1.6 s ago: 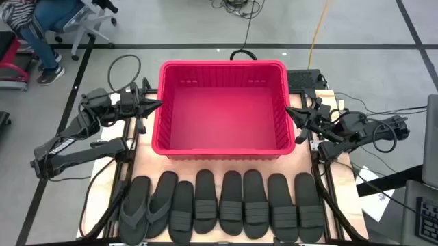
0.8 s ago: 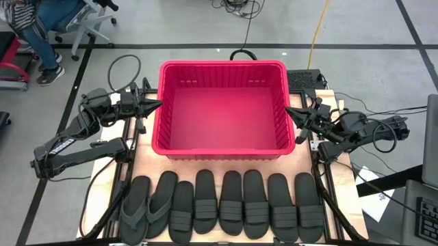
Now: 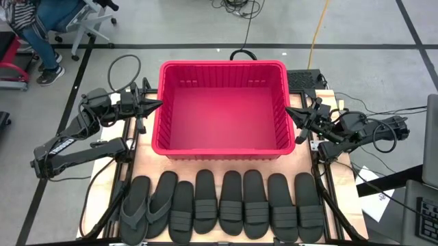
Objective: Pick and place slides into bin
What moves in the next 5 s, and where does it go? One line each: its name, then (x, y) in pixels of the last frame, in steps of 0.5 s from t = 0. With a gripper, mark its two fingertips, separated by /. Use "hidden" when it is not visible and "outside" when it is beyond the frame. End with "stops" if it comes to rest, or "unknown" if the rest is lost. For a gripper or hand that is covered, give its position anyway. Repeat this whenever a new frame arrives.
robot's right gripper: (286, 108)/(286, 108) (286, 108)/(286, 108) (286, 108)/(286, 108) (286, 108)/(286, 108) (286, 108)/(286, 108) (286, 108)/(286, 108) (286, 108)/(286, 108) (286, 108)/(286, 108) (286, 108)/(286, 108) (286, 108)/(286, 108) (285, 118)/(286, 113)

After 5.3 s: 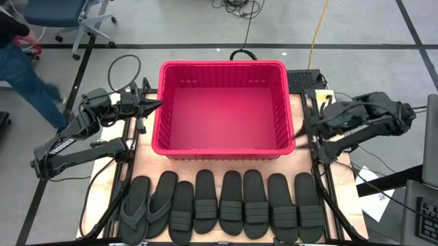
black slide sandal: (309, 207) (309, 207) (309, 207) (309, 207) (309, 207) (310, 208) (311, 210) (313, 211) (298, 160) (281, 94) (268, 87)
robot's right gripper: (295, 149)/(292, 141) (301, 178)/(297, 169) (313, 202)/(309, 194) (310, 212)/(307, 204) (311, 215)/(309, 208) (309, 217)/(309, 214) (310, 218)/(310, 218) (313, 219)/(313, 219) (307, 206)/(307, 206) (279, 100)/(279, 100) (272, 81)/(272, 81)

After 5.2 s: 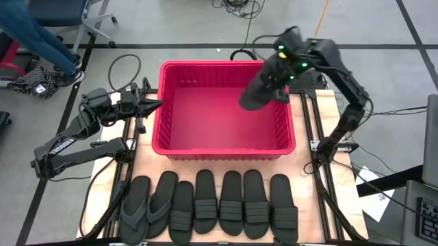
black slide sandal: (264, 84) (262, 102) (264, 111) (264, 113) (264, 112) (263, 117) (263, 117) (264, 116) (265, 115) stops
robot's right gripper: (263, 91)/(263, 91) (262, 111)/(262, 111) (265, 121)/(265, 121) (264, 122)/(264, 122) (263, 120)/(263, 119) (264, 119)/(263, 114) (255, 112)/(255, 107) (244, 117)/(244, 117) (253, 119)/(253, 119) (255, 112)/(255, 112) (247, 107)/(247, 107)

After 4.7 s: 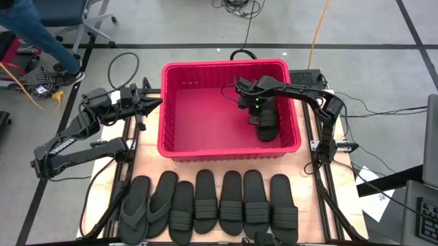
robot's left gripper: (162, 100)/(163, 101) (162, 99)/(162, 100) (165, 99)/(165, 100) (178, 112)/(179, 112) (157, 156)/(157, 156) (167, 165)/(167, 165) (182, 164)/(182, 164) (182, 159)/(182, 159) (165, 123)/(165, 123) (160, 114)/(160, 115) (161, 117)/(161, 119)
robot's right gripper: (253, 114)/(253, 114) (241, 104)/(241, 104) (249, 88)/(249, 88) (250, 100)/(250, 100) (250, 103)/(250, 103) (256, 104)/(256, 104) (269, 107)/(269, 107) (275, 122)/(275, 122) (317, 173)/(317, 173) (306, 206)/(305, 204) (293, 213)/(289, 205)

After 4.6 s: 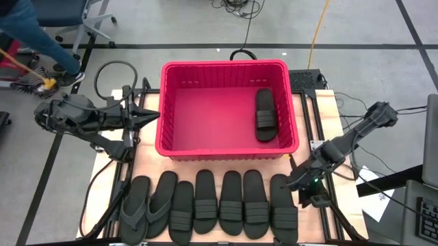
black slide sandal: (283, 209) (283, 209) (283, 209) (285, 212) (289, 213) (276, 154) (280, 82) (261, 96) (242, 111) (245, 113) (245, 114)
robot's left gripper: (160, 114)/(161, 116) (161, 118)/(161, 119) (161, 118)/(161, 119) (162, 117)/(162, 119) (162, 117)/(162, 119) (162, 119)/(162, 120) (164, 118)/(164, 120) (169, 122)/(169, 123) (163, 122)/(163, 124) (162, 117)/(163, 118) (162, 115)/(162, 117)
robot's right gripper: (303, 209)/(301, 205) (290, 212)/(287, 205) (292, 219)/(288, 212) (292, 221)/(292, 220) (300, 228)/(300, 228) (273, 162)/(273, 162) (275, 96)/(275, 95) (252, 108)/(252, 108) (244, 118)/(244, 118) (247, 120)/(247, 120) (246, 120)/(246, 120)

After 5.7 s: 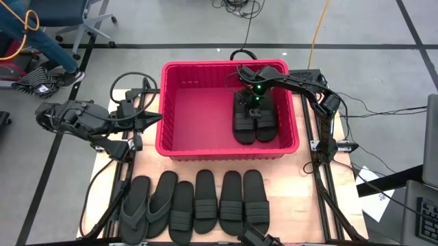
robot's left gripper: (162, 116)/(163, 117) (162, 118)/(163, 119) (162, 115)/(162, 116) (162, 135)/(162, 137) (166, 140)/(166, 141) (182, 149)/(182, 151) (175, 157)/(174, 158) (171, 163)/(171, 165) stops
robot's right gripper: (245, 116)/(244, 111) (242, 89)/(242, 84) (251, 88)/(251, 88) (238, 145)/(238, 145) (258, 169)/(258, 169) (277, 189)/(277, 189) (259, 199)/(259, 198) (253, 203)/(253, 202) (268, 210)/(267, 203) (266, 209)/(265, 199) (259, 218)/(256, 210)

